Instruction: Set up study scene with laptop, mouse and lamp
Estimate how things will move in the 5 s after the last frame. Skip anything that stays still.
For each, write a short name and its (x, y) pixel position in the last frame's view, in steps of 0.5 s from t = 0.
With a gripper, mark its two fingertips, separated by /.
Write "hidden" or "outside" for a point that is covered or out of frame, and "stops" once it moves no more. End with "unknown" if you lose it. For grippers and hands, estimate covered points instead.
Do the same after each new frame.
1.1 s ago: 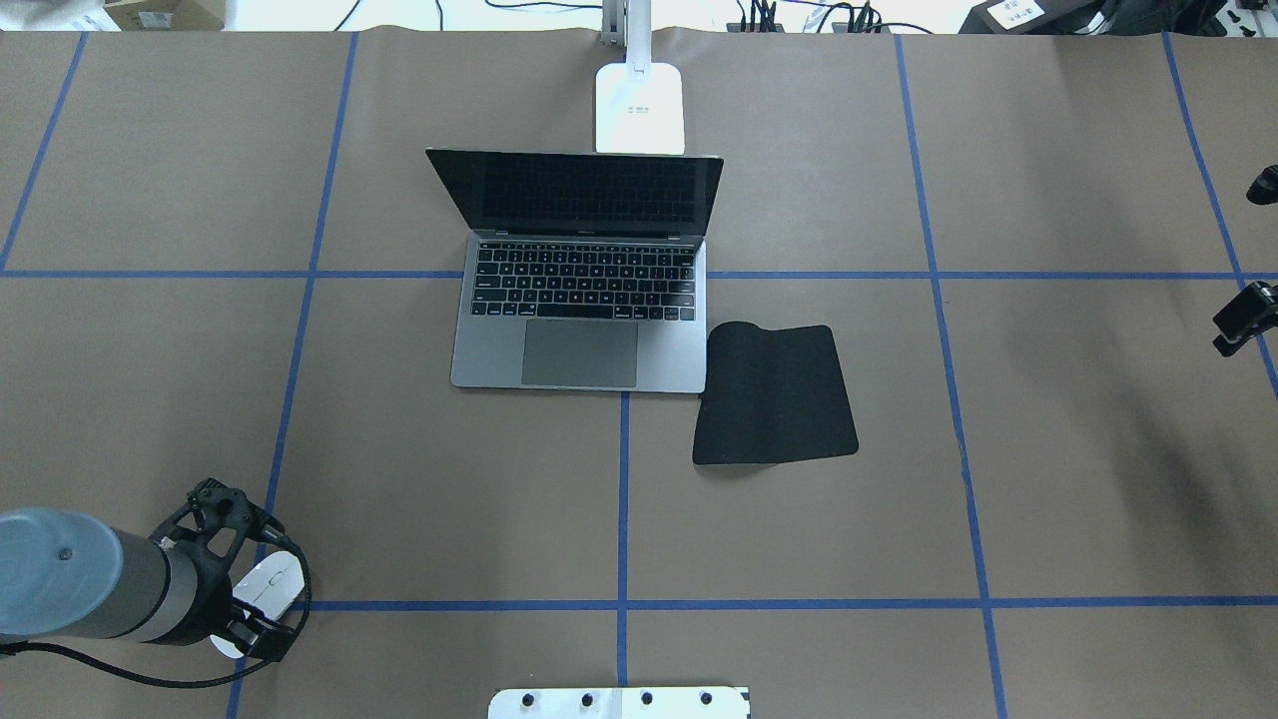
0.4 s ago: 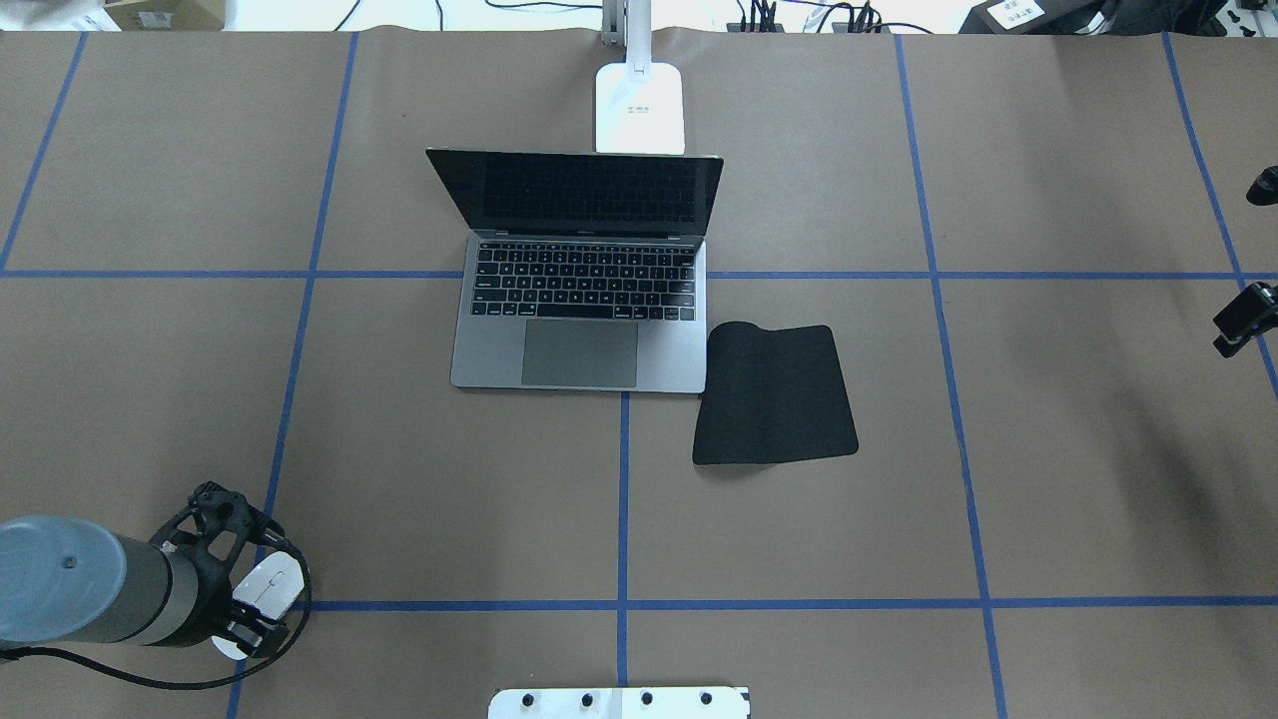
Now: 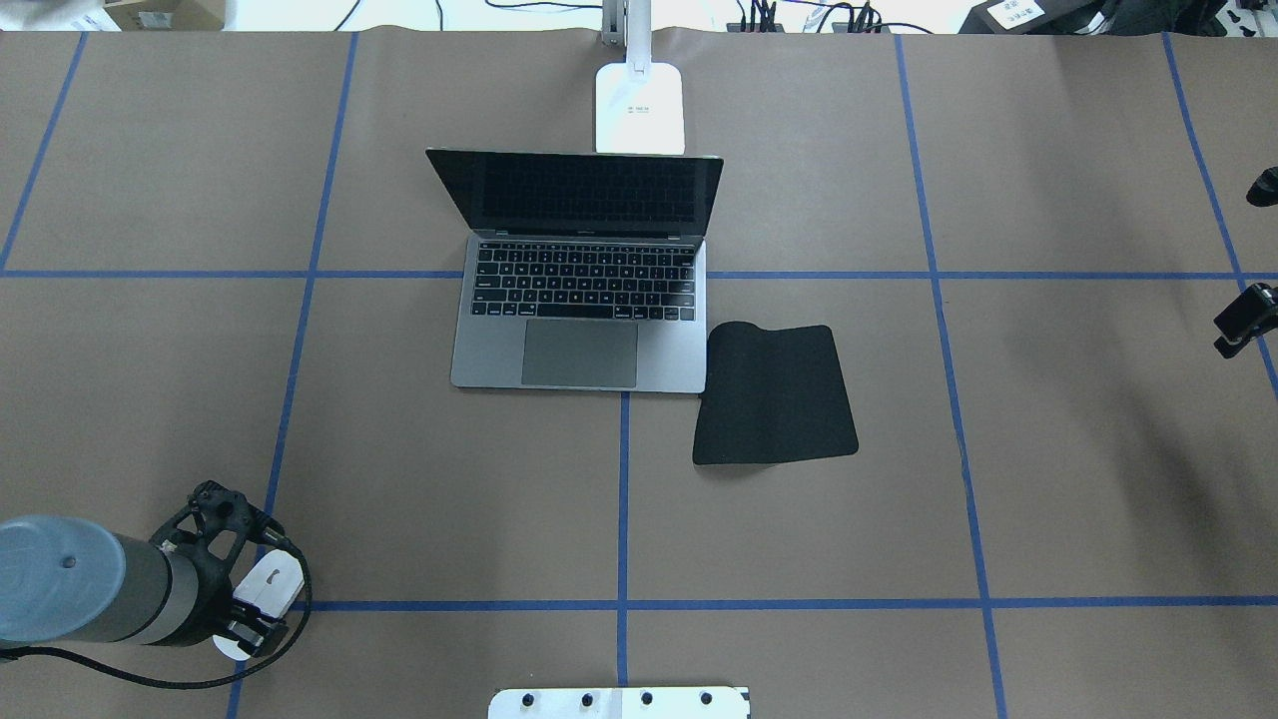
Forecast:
white computer mouse: (260, 603) (277, 605) (343, 579) (425, 549) (514, 524) (604, 498) (697, 466) (745, 449) hidden hidden hidden
robot's left gripper: (237, 601)/(278, 628) (252, 602)/(293, 630) (302, 588)/(347, 612) (403, 554)/(457, 570) (482, 538)/(540, 542) (569, 516)/(628, 511) (666, 488)/(722, 475) (746, 450)/(800, 432) (778, 421)/(829, 403) (780, 415)/(830, 396) (778, 404)/(836, 380)

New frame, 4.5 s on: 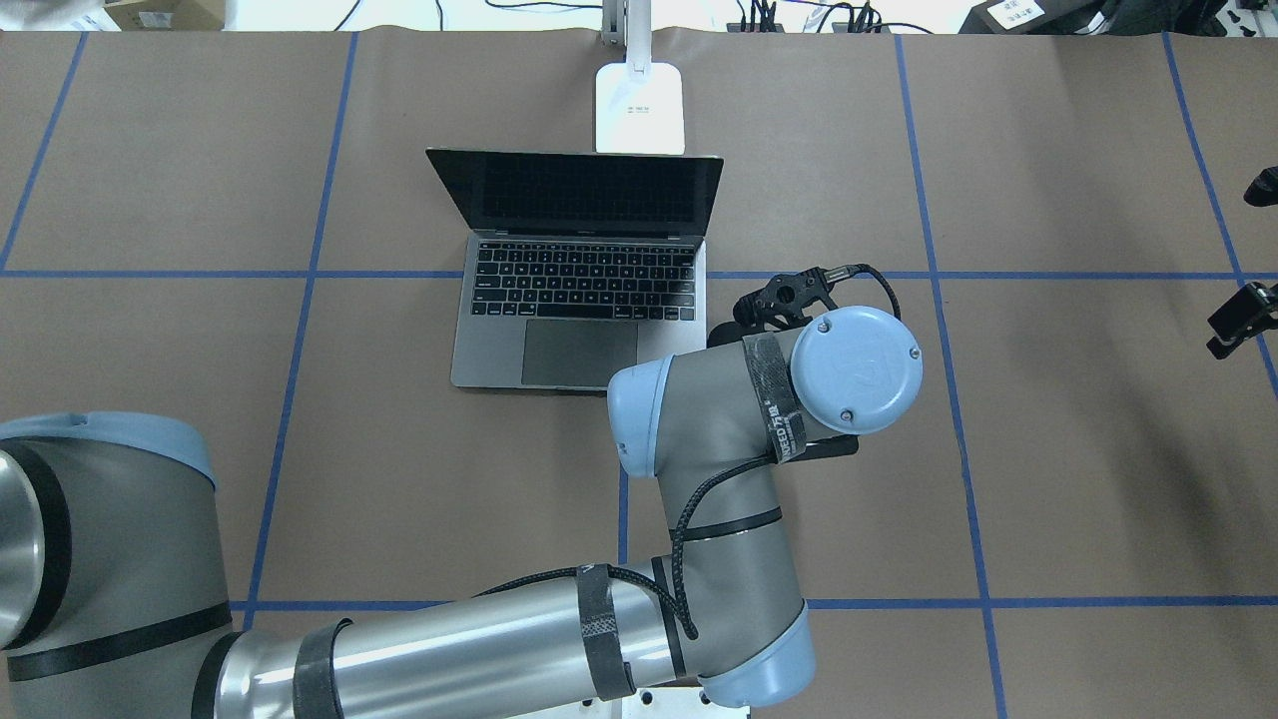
robot's left gripper: (780, 414)/(830, 395) (777, 404)/(836, 379) (764, 406)/(831, 381) (606, 422)/(688, 405) (417, 412)/(504, 406) (211, 382)/(304, 388) (42, 333)/(141, 348) outside/(0, 297) outside outside outside
robot's right gripper: (1219, 351)/outside (1217, 352)/outside (1218, 349)/outside (1239, 335)/outside (1270, 311)/outside outside outside outside outside outside outside

